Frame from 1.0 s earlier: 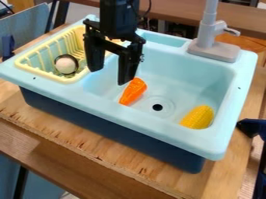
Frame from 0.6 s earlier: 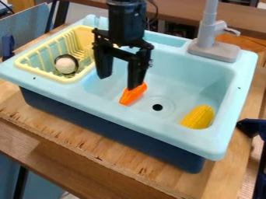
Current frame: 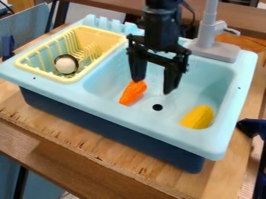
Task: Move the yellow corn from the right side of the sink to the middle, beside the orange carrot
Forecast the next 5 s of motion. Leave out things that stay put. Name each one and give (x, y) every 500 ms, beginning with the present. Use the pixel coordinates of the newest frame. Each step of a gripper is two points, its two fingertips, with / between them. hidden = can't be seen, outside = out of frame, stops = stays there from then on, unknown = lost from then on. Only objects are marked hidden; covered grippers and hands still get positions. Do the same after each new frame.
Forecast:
yellow corn: (196, 119) (196, 119) (193, 118) (192, 118) (187, 115) (173, 105) (156, 98) (148, 95) (150, 95) (155, 97) (160, 98)
orange carrot: (133, 91) (133, 91) (133, 91) (133, 91) (133, 91) (133, 91) (131, 91) (126, 90) (122, 89) (119, 88) (115, 87)
black robot gripper: (138, 80)/(169, 92) (162, 99)/(193, 109) (169, 113)/(201, 122) (174, 120)/(203, 127) (174, 116)/(199, 124) (165, 103)/(187, 115) (149, 96)/(169, 107) (142, 92)/(161, 102) (143, 87)/(164, 99) (146, 81)/(169, 95) (148, 76)/(175, 92)

